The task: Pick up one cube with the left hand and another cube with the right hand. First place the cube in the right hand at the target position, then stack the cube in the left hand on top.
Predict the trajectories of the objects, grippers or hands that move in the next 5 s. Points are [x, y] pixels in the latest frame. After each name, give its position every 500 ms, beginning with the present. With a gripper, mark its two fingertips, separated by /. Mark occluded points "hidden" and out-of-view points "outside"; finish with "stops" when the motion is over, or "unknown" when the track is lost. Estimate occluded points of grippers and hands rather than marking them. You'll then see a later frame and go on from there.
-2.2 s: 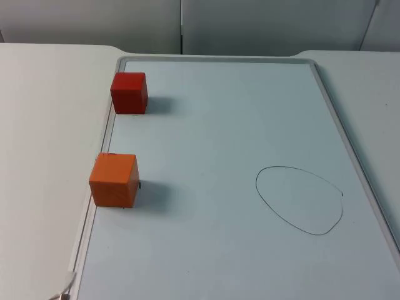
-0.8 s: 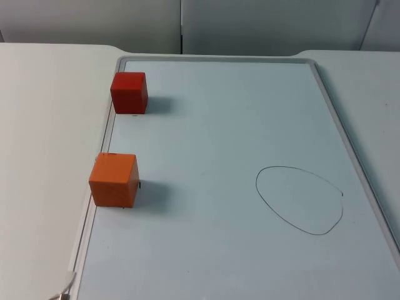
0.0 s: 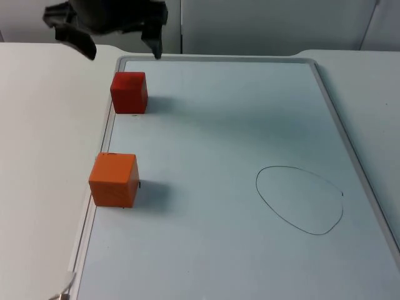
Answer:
red cube: [129, 93] [129, 93] [129, 93] [125, 77] hidden hidden hidden hidden hidden hidden hidden
robot's left gripper: [100, 57]/[151, 57] [108, 88]/[155, 91] [111, 94]/[152, 97] [115, 80]/[141, 82] outside outside outside stops

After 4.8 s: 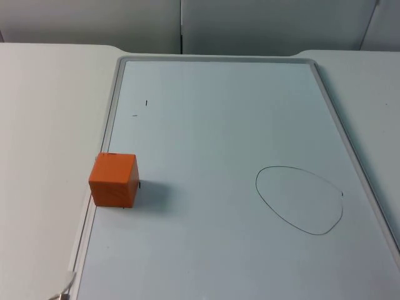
orange cube: [114, 180] [114, 180] [114, 180] [114, 180] hidden hidden hidden [399, 114] [376, 131] [340, 161] [309, 177]
robot's right gripper: outside [135, 57]/[160, 20] [122, 181]/[139, 142] [106, 199]/[122, 160] [112, 189]/[120, 165] outside outside outside [371, 128]/outside [329, 161]/[359, 148] [294, 178]/[322, 166]

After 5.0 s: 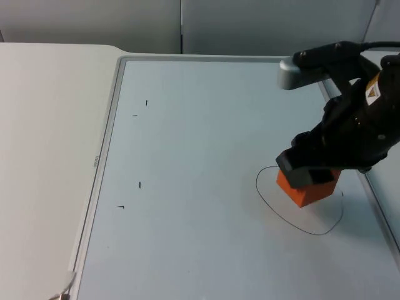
red cube: hidden hidden hidden hidden hidden [91, 30] [237, 65] [298, 115] [319, 138] [323, 154] [317, 159]
orange cube: [309, 177] [308, 182] [308, 187] stops
robot's left gripper: outside outside outside outside outside [75, 27]/[107, 34] [233, 38]/[267, 47] [303, 117]/[332, 135] [298, 135]/[324, 154] [318, 151]/[342, 174] [307, 152]/[329, 176]
robot's right gripper: [294, 178]/[322, 166] [292, 193]/[320, 181] [292, 193]/[320, 182] [286, 188]/[336, 169] outside stops

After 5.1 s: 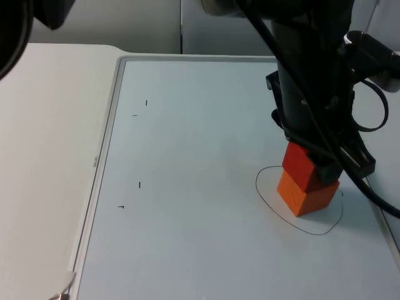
robot's left gripper: [308, 152]/[330, 176] [311, 152]/[334, 176] [311, 121]/[355, 164] outside outside outside/[30, 63] outside stops

